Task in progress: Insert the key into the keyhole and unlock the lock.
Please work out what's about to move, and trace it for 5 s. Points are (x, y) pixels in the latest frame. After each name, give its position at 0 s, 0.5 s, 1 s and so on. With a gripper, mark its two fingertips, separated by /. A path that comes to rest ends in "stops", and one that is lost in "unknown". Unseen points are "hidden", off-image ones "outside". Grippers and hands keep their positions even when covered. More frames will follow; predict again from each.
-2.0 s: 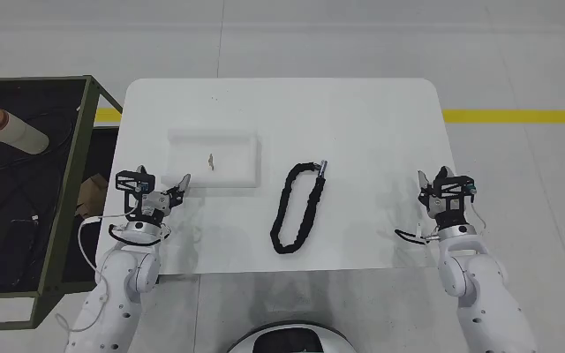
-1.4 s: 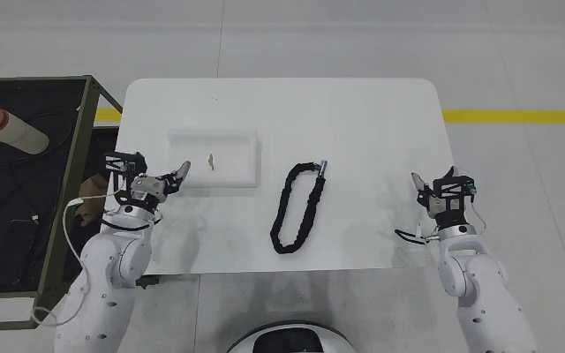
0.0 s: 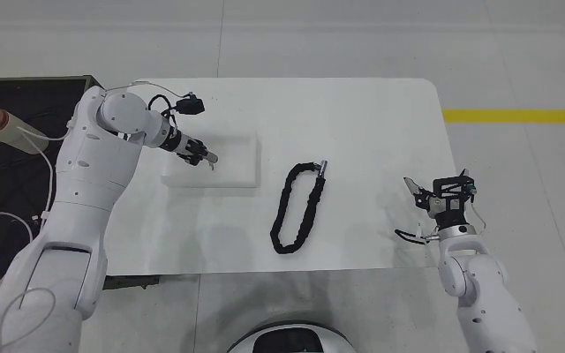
small metal key: (211, 161) (211, 161) (211, 161) (211, 161) (211, 161) (207, 152) (206, 146) (209, 145) stops
robot's left gripper: (200, 156)/(218, 160) (189, 153)/(223, 159) (194, 155)/(229, 165) (202, 159)/(222, 163) (208, 158)/(217, 160) (207, 148)/(208, 148) (209, 133)/(209, 133) stops
robot's right gripper: (403, 179)/(461, 172) (403, 179)/(461, 171) (403, 179)/(461, 172) (403, 179)/(461, 172) (403, 179)/(461, 171) (403, 179)/(461, 171) (403, 179)/(461, 172) (403, 179)/(461, 172) (403, 179)/(461, 171) (369, 180)/(418, 168) (313, 176)/(353, 170)

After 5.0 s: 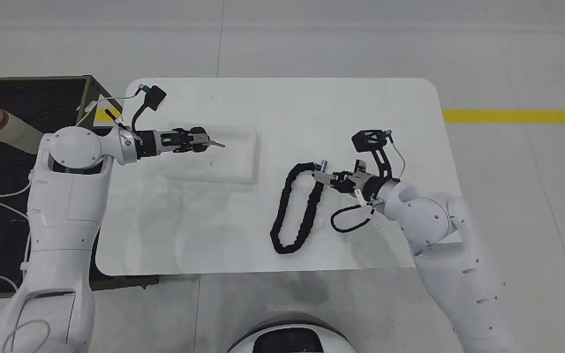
black sleeved chain lock: (298, 207) (298, 207) (298, 207) (298, 206) (297, 205) (297, 204) (302, 203) (312, 200) (331, 193) (321, 195) (315, 180)
robot's right gripper: (313, 176)/(353, 170) (310, 183)/(350, 175) (297, 189)/(344, 186) (303, 186)/(331, 184) (306, 186)/(325, 185) (320, 174)/(321, 174) (325, 169)/(325, 169) (337, 174)/(337, 174) (361, 169)/(362, 169) (334, 186)/(335, 185) (314, 152)/(314, 151)

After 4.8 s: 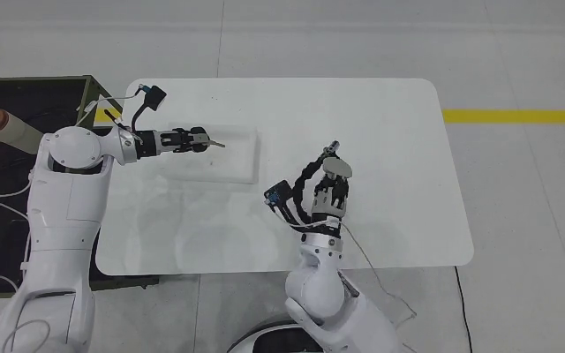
black sleeved chain lock: (316, 184) (313, 176) (313, 173) (294, 175) (278, 189) (281, 194) (284, 198) (295, 195) (290, 188) (270, 198) (244, 198)
robot's right gripper: (337, 159)/(337, 159) (326, 160)/(326, 160) (332, 163)/(333, 163) (306, 164)/(307, 164) (274, 181)/(275, 181) (279, 167)/(279, 167) (290, 189)/(290, 189) (325, 170)/(326, 170) (304, 172)/(305, 172) (276, 185)/(276, 185) (272, 175)/(270, 175)

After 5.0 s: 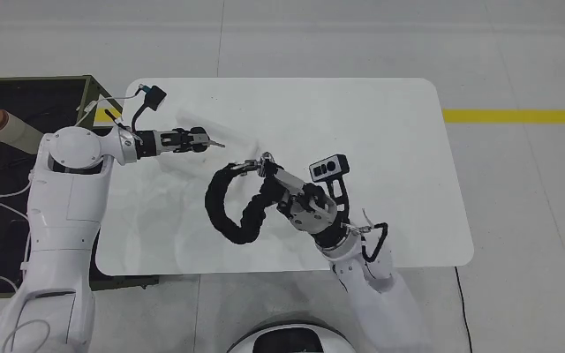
small metal key: (213, 143) (213, 143) (204, 116) (201, 137) (203, 153) (214, 151) (191, 146) (177, 144) stops
black sleeved chain lock: (244, 198) (245, 165) (249, 175) (253, 168) (256, 162) (250, 164) (248, 175) (261, 189) (282, 202) stops
robot's left gripper: (209, 137)/(210, 137) (209, 137)/(210, 137) (196, 113)/(196, 112) (188, 143)/(188, 143) (197, 143)/(196, 143) (207, 144)/(206, 143) (176, 140)/(175, 139) stops
robot's right gripper: (272, 175)/(270, 175) (268, 153)/(267, 153) (276, 159)/(275, 159) (278, 151)/(277, 151) (283, 151)/(282, 151) (278, 155)/(277, 155) (245, 173)/(245, 173) (263, 180)/(264, 180) (306, 198)/(307, 198) (311, 202)/(312, 202) (302, 205)/(319, 199)

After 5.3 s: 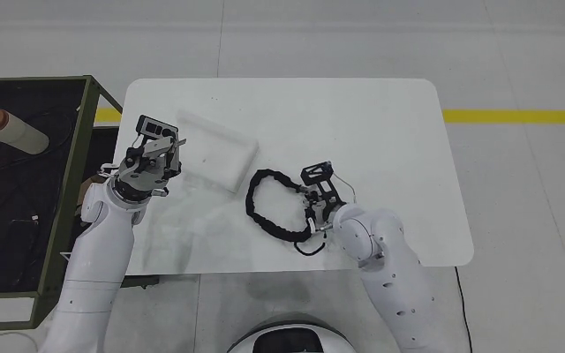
black sleeved chain lock: (280, 206) (288, 199) (311, 191) (333, 182) (344, 177) (342, 174) (344, 173) (329, 175) (297, 174) (292, 178) (285, 177)
robot's right gripper: (302, 203)/(313, 200) (320, 184)/(321, 184) (320, 185)/(321, 185) (357, 153)/(358, 152) (350, 154)/(350, 153) (341, 161)/(341, 160) (344, 157)/(345, 156) (341, 156)/(342, 156) (295, 156)/(295, 155) (295, 166)/(295, 165) (294, 159)/(295, 158)

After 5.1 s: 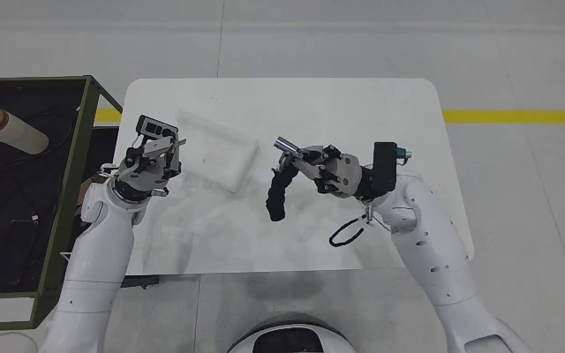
small metal key: (177, 144) (177, 144) (198, 156) (219, 167) (231, 173) (234, 173) (236, 174) (237, 175) (239, 178) (240, 183) (243, 191)
black sleeved chain lock: (284, 176) (290, 180) (286, 193) (282, 206) (273, 210) (268, 209) stops
robot's left gripper: (176, 140)/(175, 139) (176, 140)/(175, 139) (206, 172)/(205, 172) (212, 159)/(211, 158) (224, 169)/(224, 169) (228, 167)/(228, 167) (229, 167)/(229, 167) (230, 170)/(230, 169) (233, 172)/(232, 172) (233, 181)/(233, 181) (239, 195)/(239, 195)
robot's right gripper: (292, 158)/(293, 157) (300, 149)/(299, 148) (293, 166)/(292, 166) (283, 187)/(283, 186) (274, 186)/(274, 186) (269, 188)/(269, 187) stops

